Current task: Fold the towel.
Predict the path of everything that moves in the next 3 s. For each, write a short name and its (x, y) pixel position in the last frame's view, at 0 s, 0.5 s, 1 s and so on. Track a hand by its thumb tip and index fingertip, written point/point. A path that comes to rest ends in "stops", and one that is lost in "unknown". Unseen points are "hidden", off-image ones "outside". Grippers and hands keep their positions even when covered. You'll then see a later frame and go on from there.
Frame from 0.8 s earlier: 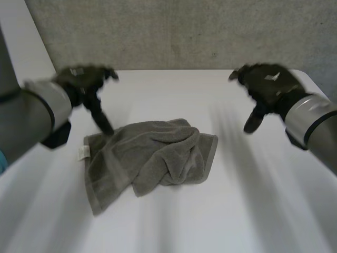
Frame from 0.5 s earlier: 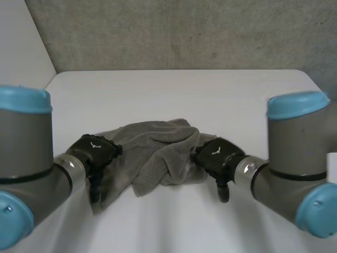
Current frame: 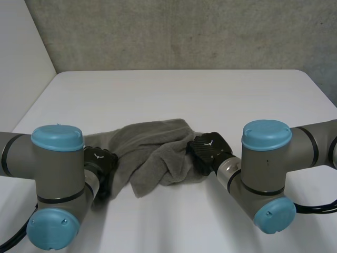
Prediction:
gray towel: (146, 157) (144, 144) (142, 152) (141, 154) (150, 151) (187, 150) (188, 151)
left robot hand: (102, 199)/(114, 168) (97, 131)/(104, 97) (86, 152)/(86, 113) (77, 155)/(85, 109) (96, 159)/(107, 117) (107, 163)/(118, 123) (107, 168)/(119, 127)
right robot hand: (205, 174)/(188, 151) (213, 164)/(196, 143) (205, 183)/(188, 158) (204, 180)/(188, 156) (224, 148)/(213, 129) (282, 141)/(270, 102) (229, 189)/(206, 147)

